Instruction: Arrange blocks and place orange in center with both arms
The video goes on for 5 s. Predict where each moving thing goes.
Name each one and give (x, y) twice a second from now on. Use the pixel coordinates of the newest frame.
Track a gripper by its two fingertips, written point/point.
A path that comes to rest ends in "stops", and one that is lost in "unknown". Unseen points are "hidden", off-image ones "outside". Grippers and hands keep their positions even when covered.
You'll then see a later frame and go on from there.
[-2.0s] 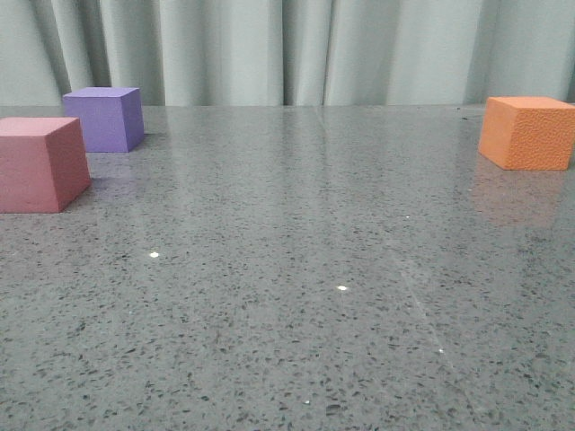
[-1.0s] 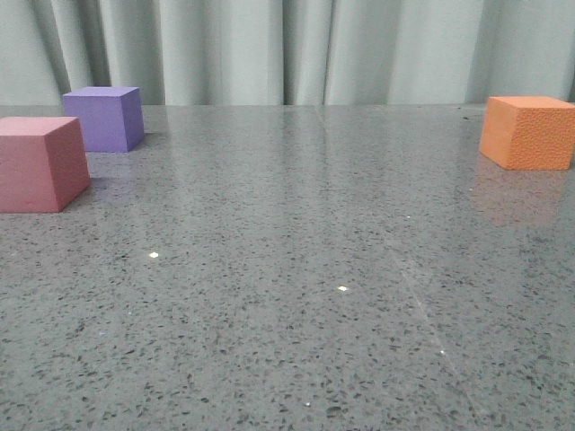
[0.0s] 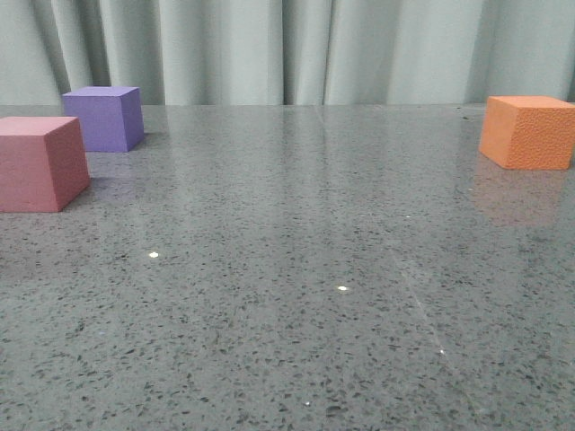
orange foam block: (527, 133) (527, 133) (527, 133) (527, 133) (527, 133) (527, 133) (527, 133) (528, 133) (492, 104) (428, 74) (355, 114)
robot's right gripper: outside outside outside outside (530, 23)/outside (504, 83)/(566, 91) (493, 122)/(553, 130) (498, 124)/(547, 130) (496, 119)/(546, 125) (377, 55)/(425, 64) (297, 71)/(350, 83)

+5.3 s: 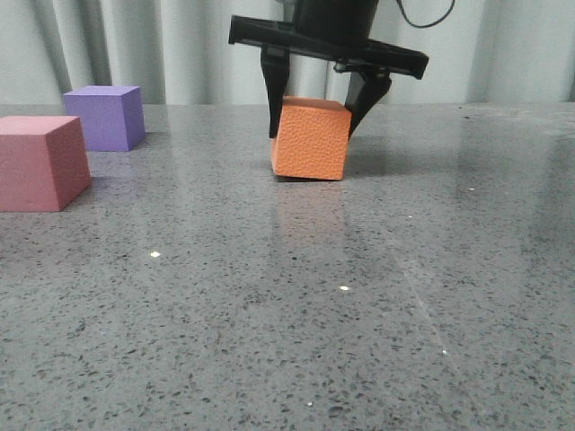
robot's left gripper: outside outside outside outside outside outside outside outside outside (283, 43)/(303, 47) (293, 74)/(307, 85)
robot's right gripper: (281, 125)/(333, 136) (275, 129)/(336, 140) (275, 99)/(338, 112) outside outside outside (516, 10)/outside outside stops

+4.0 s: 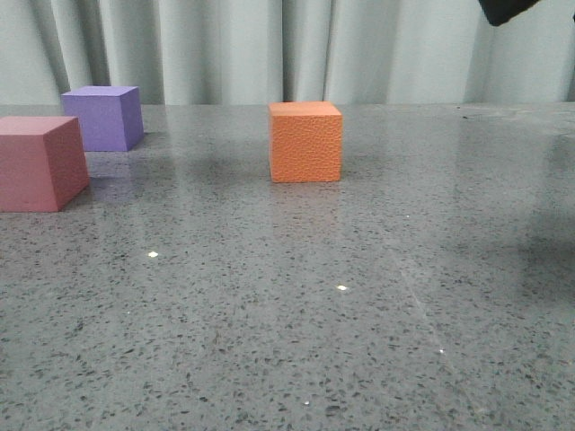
orange foam block: (306, 142) (306, 142) (306, 142) (306, 142) (305, 141) (310, 123) (277, 46) hidden hidden (60, 38) (67, 103)
robot's left gripper: outside (283, 43)/(303, 47) (293, 74)/(307, 85) (295, 113)/(307, 126) (300, 123)/(308, 133) (302, 122)/(309, 131) (275, 22)/(298, 14) outside outside (46, 48)/(91, 47) (47, 95)/(91, 94)

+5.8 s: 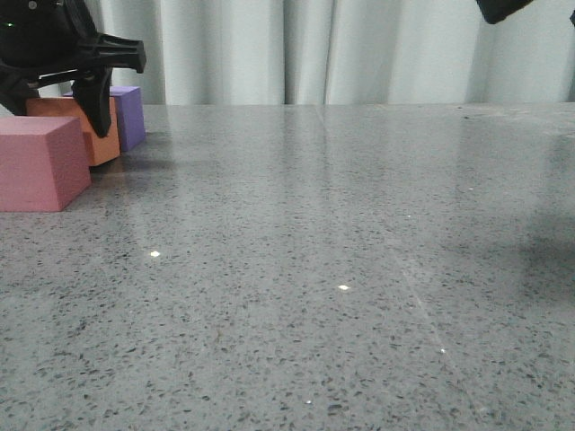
robot's left gripper: (55, 128)/(100, 127) (50, 128)/(106, 125) (7, 14)/(71, 7) outside outside outside outside outside outside outside outside

